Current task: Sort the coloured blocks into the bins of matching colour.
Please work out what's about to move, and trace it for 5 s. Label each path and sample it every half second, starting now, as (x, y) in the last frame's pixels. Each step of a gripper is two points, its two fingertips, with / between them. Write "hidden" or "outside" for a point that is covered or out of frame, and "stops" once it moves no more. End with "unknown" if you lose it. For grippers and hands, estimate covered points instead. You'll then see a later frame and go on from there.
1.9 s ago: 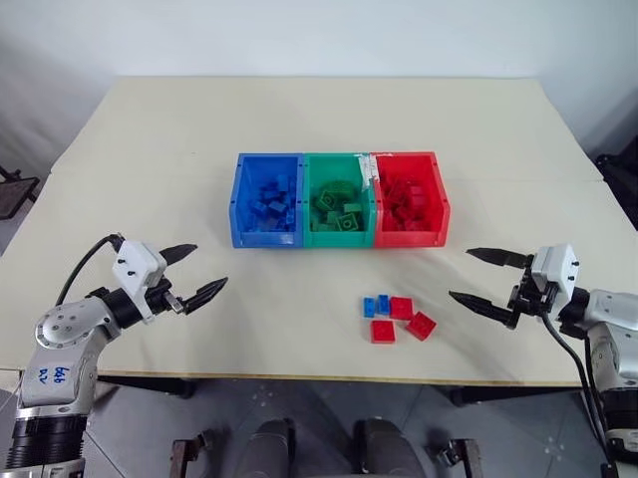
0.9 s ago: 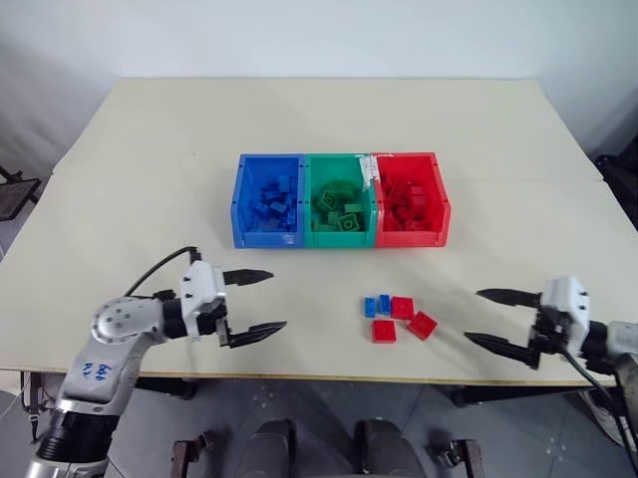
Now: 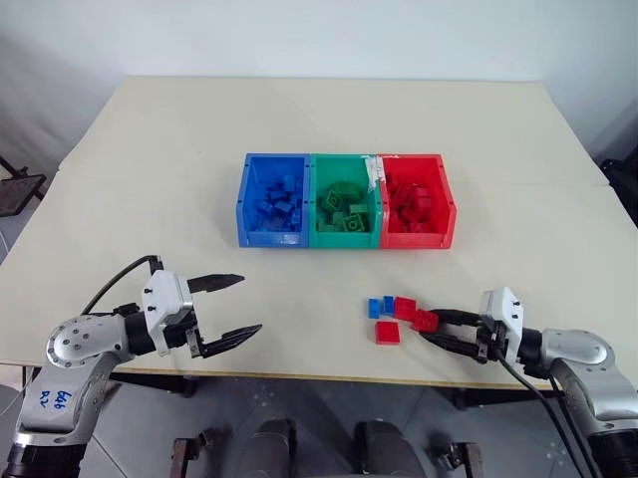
red square block: (425, 322) (415, 246) (407, 198) (406, 210) (406, 212) (404, 212) (406, 212) (400, 211) (398, 210) (406, 209) (403, 209)
red square block: (404, 309) (405, 309) (406, 309) (405, 307) (405, 307) (404, 308) (407, 305) (428, 244) (422, 209) (411, 217) (407, 220)
left gripper: (245, 278)/(262, 325) (241, 259)/(264, 301) (237, 243)/(266, 282) (248, 265)/(267, 308) (249, 272)/(267, 317) (243, 280)/(263, 324) (247, 271)/(266, 317) (260, 261)/(279, 306) (266, 257)/(286, 300) (270, 265)/(288, 310) (263, 284)/(276, 331)
right gripper: (427, 312)/(419, 333) (422, 239)/(407, 256) (418, 181)/(395, 197) (495, 254)/(473, 293) (428, 273)/(421, 314) (393, 290)/(393, 321) (399, 292)/(396, 316) (426, 233)/(416, 252) (429, 184)/(409, 205) (468, 241)/(450, 277) (443, 287)/(442, 334)

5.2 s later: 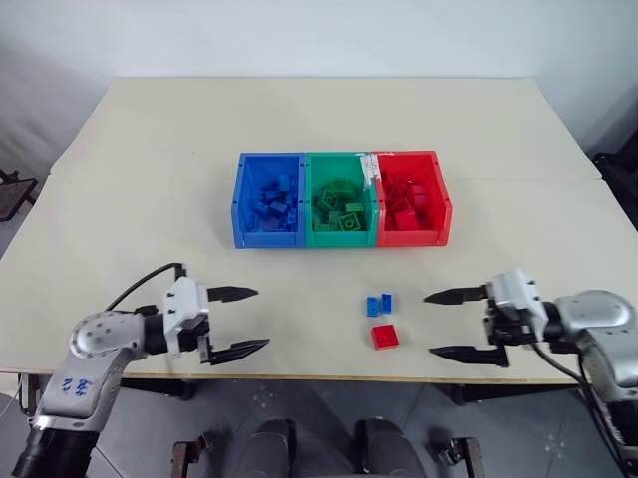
red square block: (384, 337) (389, 339) (393, 300) (391, 241) (391, 217) (391, 198) (392, 199) (389, 198) (384, 197) hidden hidden
small blue block: (386, 304) (390, 305) hidden (385, 303) (384, 303) (384, 303) (386, 300) (375, 277) (335, 233) (271, 197) (273, 198)
left gripper: (258, 292)/(270, 340) (241, 294)/(256, 341) (252, 279)/(269, 325) (260, 270)/(277, 316) (267, 268)/(281, 316) (266, 268)/(280, 317) (246, 273)/(264, 319) (236, 273)/(258, 317) (221, 274)/(247, 315) (204, 281)/(236, 319) (224, 277)/(251, 318)
right gripper: (423, 300)/(429, 350) (370, 326)/(381, 373) (382, 289)/(383, 313) (412, 256)/(406, 285) (445, 266)/(437, 303) (453, 277)/(446, 320) (391, 286)/(392, 320) (373, 268)/(372, 288) (335, 219)/(326, 244) (274, 170)/(253, 205) (309, 203)/(297, 246)

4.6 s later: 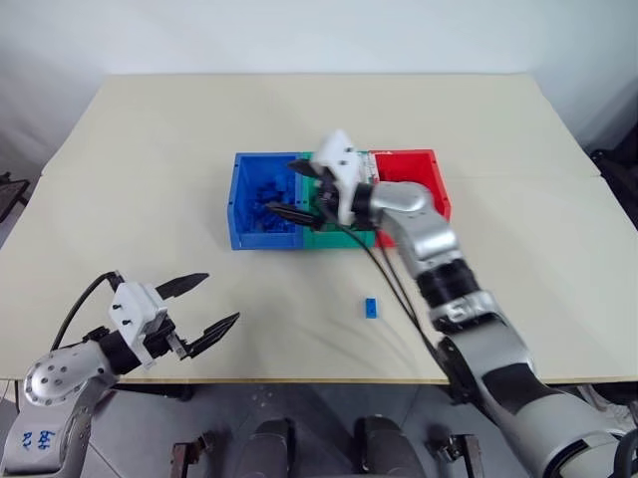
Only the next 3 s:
small blue block: (371, 308) (372, 307) (372, 307) (366, 300) (328, 261) (290, 223) (275, 208)
left gripper: (209, 274)/(240, 313) (228, 278)/(253, 320) (246, 282)/(266, 326) (249, 283)/(268, 329) (231, 282)/(257, 324) (214, 282)/(246, 320) (207, 279)/(240, 316)
right gripper: (286, 164)/(265, 206) (315, 213)/(305, 256) (344, 262)/(344, 305) (357, 283)/(360, 321) (335, 246)/(331, 285) (313, 209)/(303, 250) (338, 217)/(326, 258)

